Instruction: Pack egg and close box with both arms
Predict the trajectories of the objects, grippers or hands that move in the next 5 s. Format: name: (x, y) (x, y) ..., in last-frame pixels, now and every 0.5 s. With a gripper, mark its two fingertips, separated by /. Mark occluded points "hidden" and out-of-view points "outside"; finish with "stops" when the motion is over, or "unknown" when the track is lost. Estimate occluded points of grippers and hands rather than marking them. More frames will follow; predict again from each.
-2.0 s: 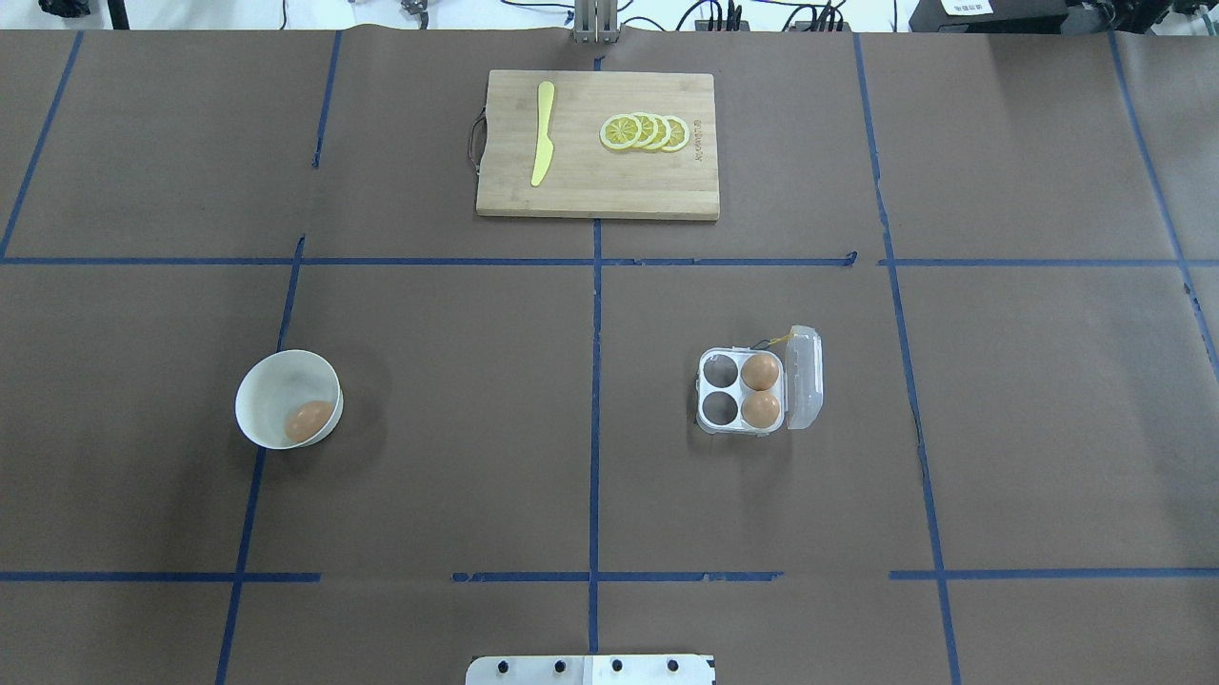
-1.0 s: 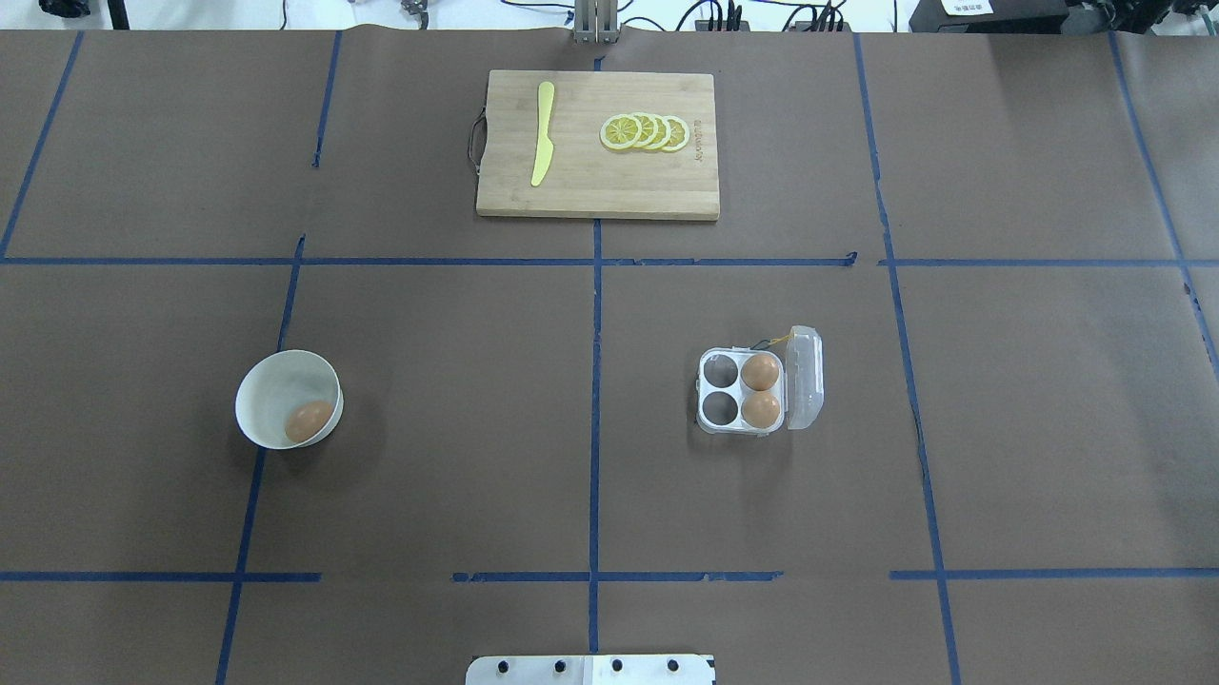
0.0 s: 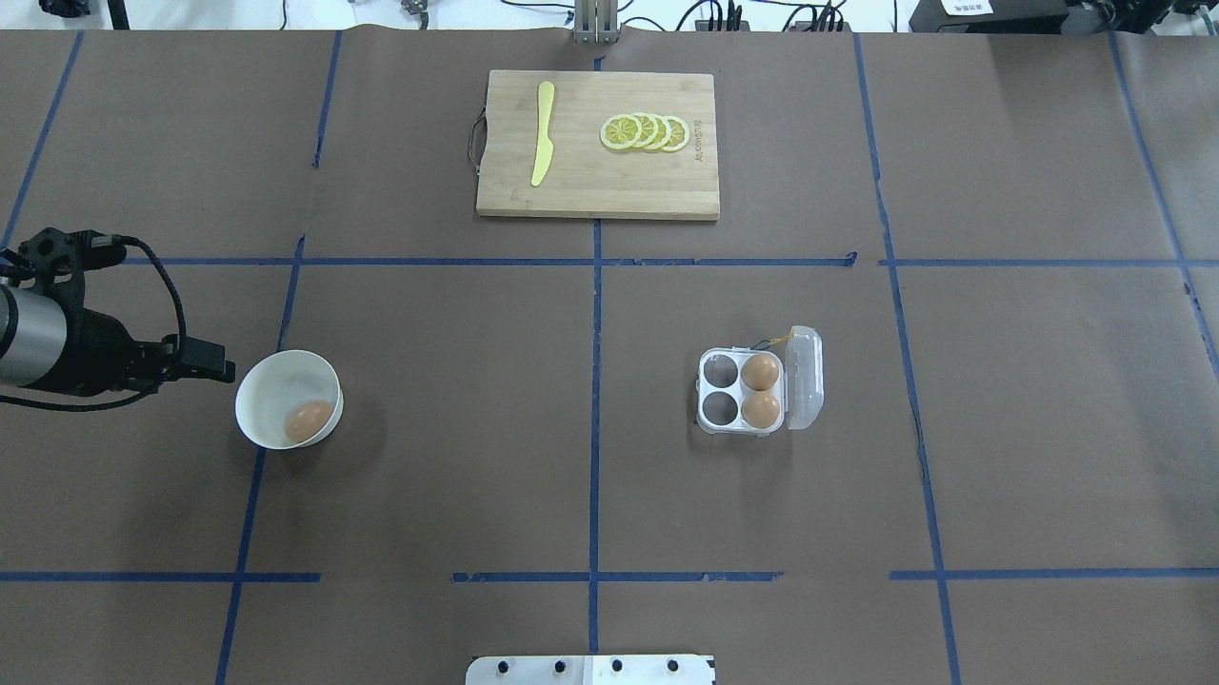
brown egg: (309, 419) (309, 419) (309, 419) (308, 419) (308, 421) (307, 422) (305, 424) (305, 427) (305, 428) (327, 411) (368, 378)
robot's left gripper: (161, 381)/(232, 372) (233, 375)/(304, 368) (264, 377)/(330, 372) (267, 383)/(327, 378) (264, 398)/(323, 395) (273, 415)/(331, 413) (276, 419)/(331, 417) (277, 421)/(331, 419) (280, 423)/(330, 422) (281, 421)/(330, 419) (279, 396)/(329, 393)

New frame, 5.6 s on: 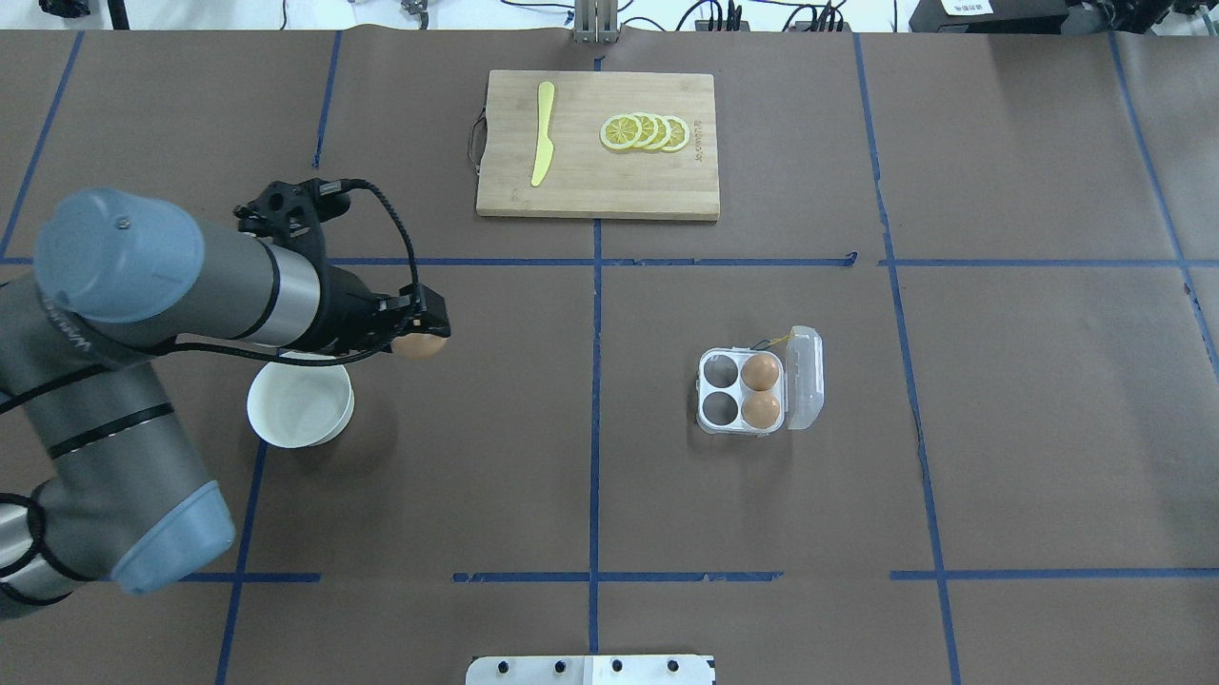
brown egg: (419, 339) (571, 369) (688, 386) (721, 383) (725, 388) (720, 404) stops
robot's left gripper: (395, 343)/(443, 330) (576, 373)/(619, 352) (671, 390)/(714, 370) (707, 384)/(750, 365) (704, 387)/(747, 368) (694, 385)/(756, 357) (633, 359)/(696, 329) (517, 317)/(591, 291) (395, 233)/(477, 210) (313, 183)/(397, 163) (241, 159)/(326, 148)
robot's right gripper: outside outside outside outside outside outside outside outside (1018, 319)/(1080, 341) (920, 381)/(957, 389) (827, 393)/(827, 393)

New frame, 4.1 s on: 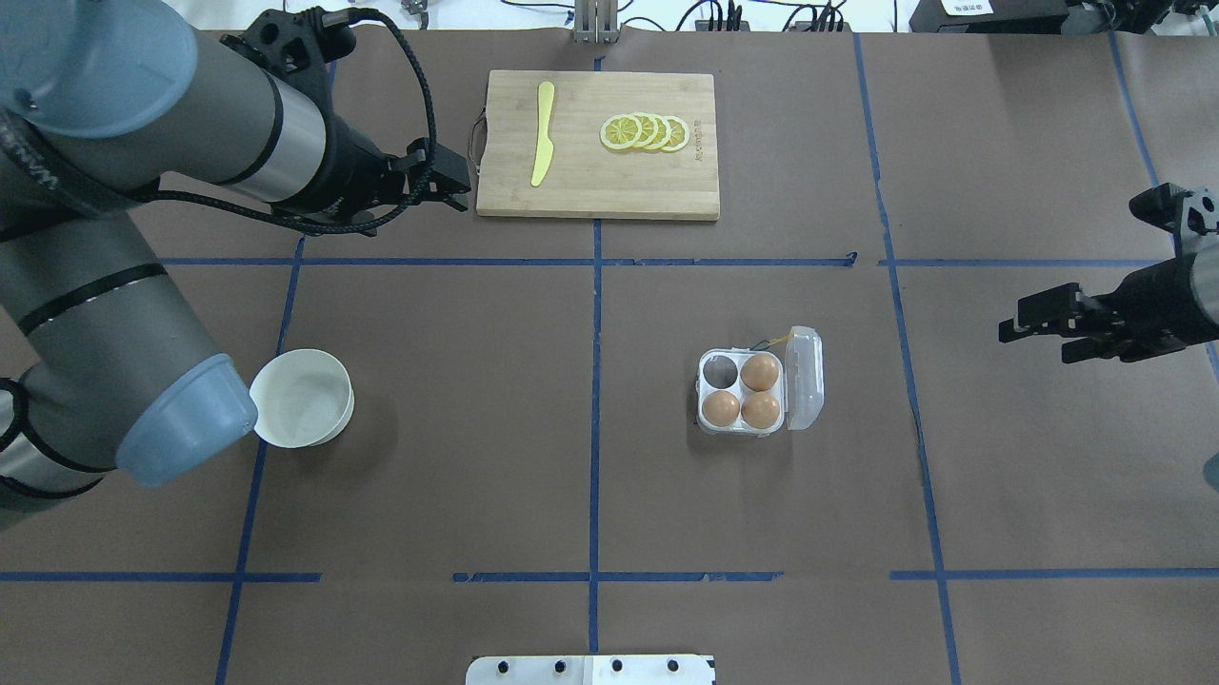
robot's left gripper: (375, 222)/(458, 200) (297, 176)/(382, 157) (233, 160)/(318, 151) (212, 168)/(298, 165) (114, 157)/(201, 165) outside/(22, 141) outside outside outside outside outside
robot's right gripper: (992, 335)/(1052, 355) (905, 387)/(931, 392) (795, 387)/(795, 387) (673, 370)/(673, 370) (640, 330)/(683, 339) (810, 226)/(893, 231) (1133, 209)/(1212, 196) outside outside outside outside

